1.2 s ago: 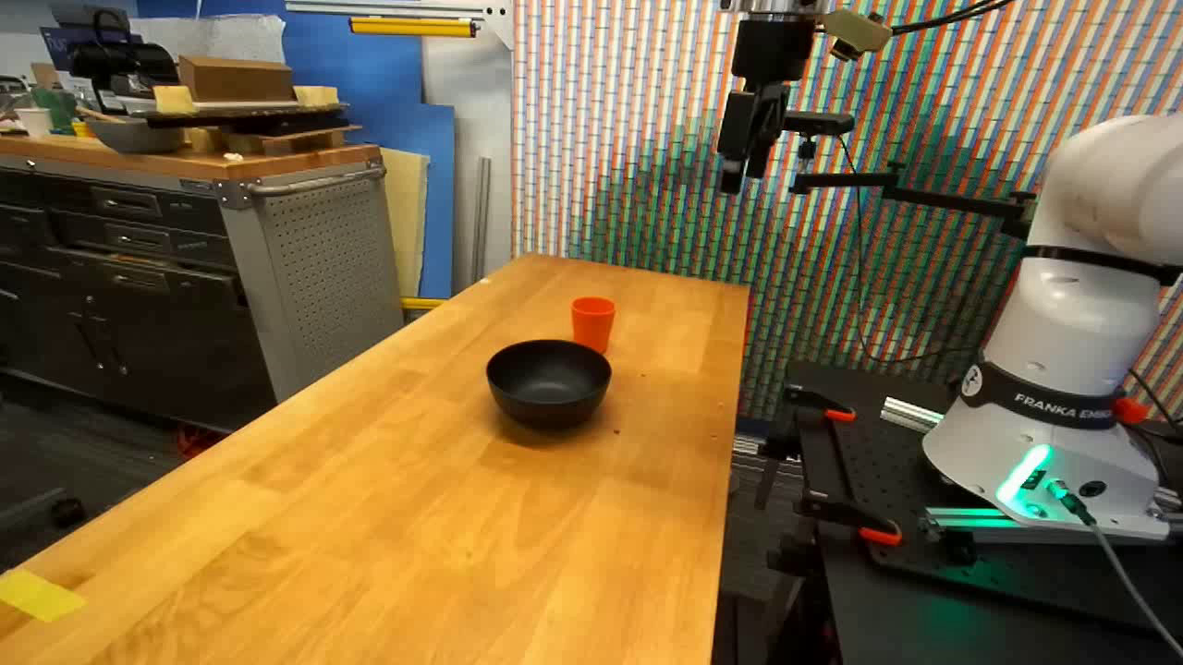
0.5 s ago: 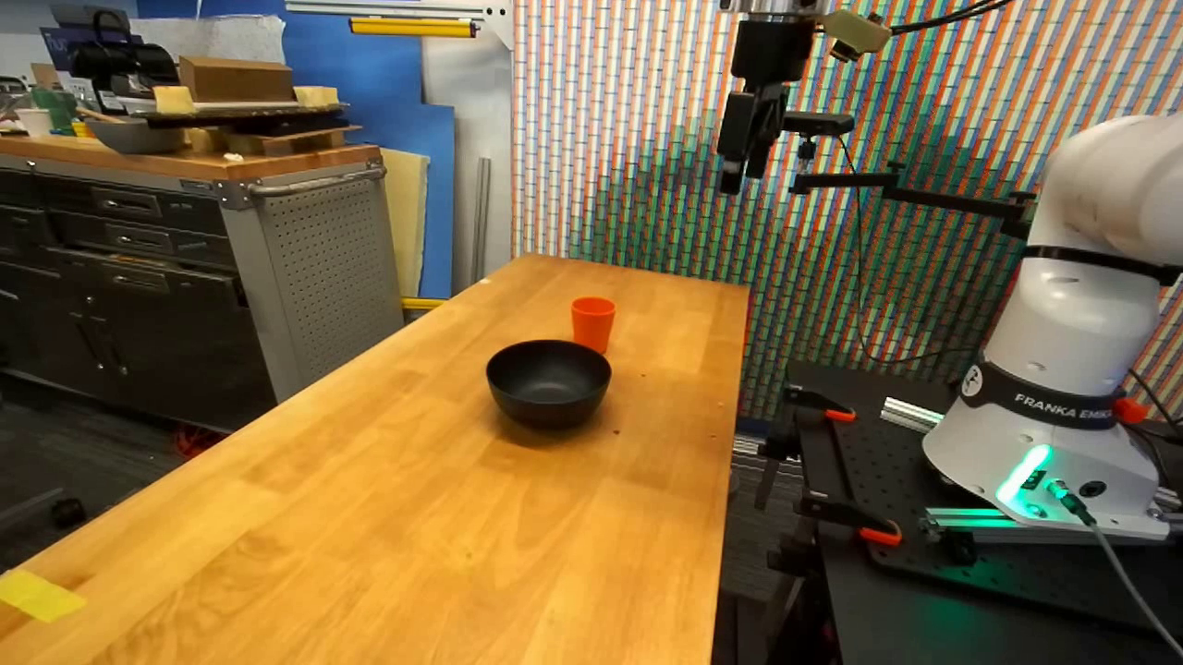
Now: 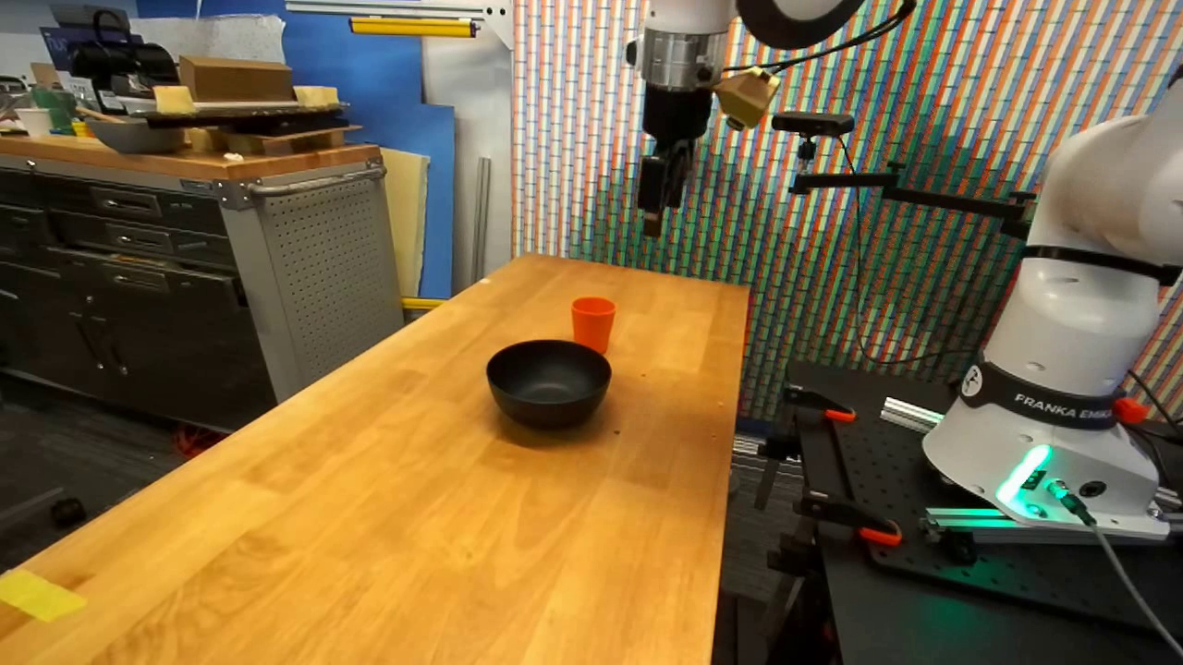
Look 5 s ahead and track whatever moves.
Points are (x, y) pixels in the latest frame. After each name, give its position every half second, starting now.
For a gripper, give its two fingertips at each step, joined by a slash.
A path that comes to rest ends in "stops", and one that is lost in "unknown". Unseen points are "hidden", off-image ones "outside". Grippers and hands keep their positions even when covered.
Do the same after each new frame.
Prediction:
orange plastic cup: (591, 325) (591, 325) (591, 325) (591, 325) (592, 325) (592, 322) (588, 308) (592, 318) (588, 336) (568, 347) (557, 359)
gripper: (670, 206)/(651, 234) (598, 237)/(579, 263) (576, 267)/(556, 290) (597, 302)/(577, 324) (593, 321)/(583, 331) (589, 320)/(588, 321) (581, 295)/(580, 296) (597, 316)/(597, 317) (595, 335)/(595, 337) (566, 343)/(567, 346) (561, 368)/(561, 370)

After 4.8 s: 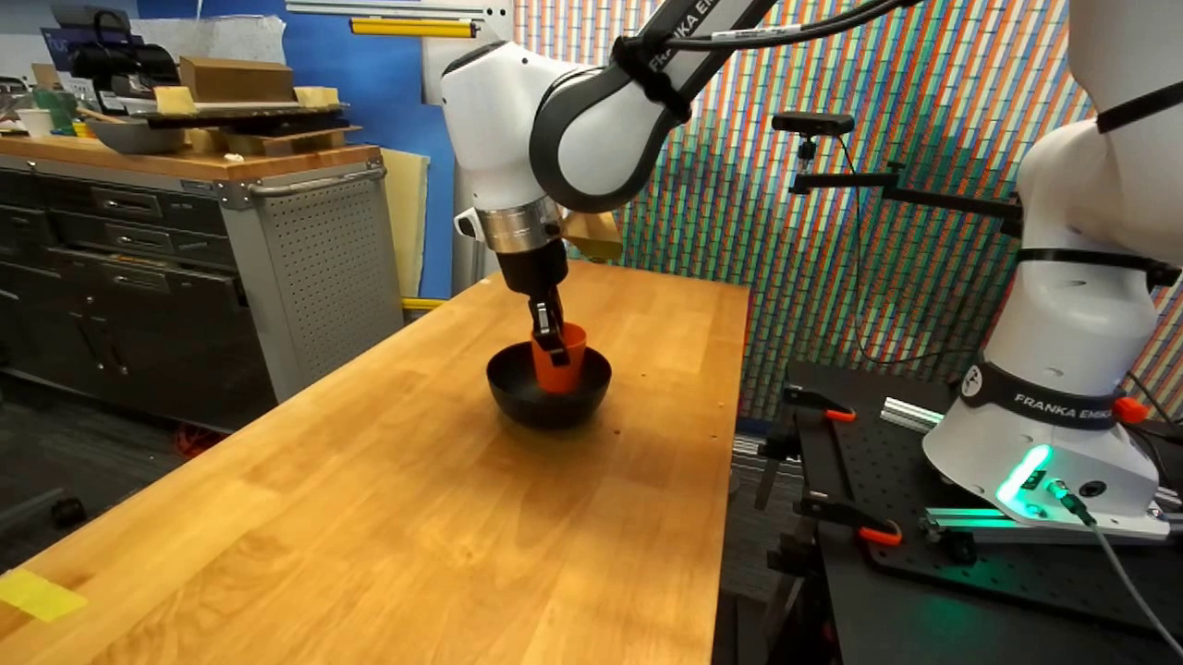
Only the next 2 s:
gripper: (561, 358)/(561, 360) (556, 370)/(557, 374) (552, 344)/(552, 371) (556, 245)/(552, 279) (604, 197)/(590, 224)

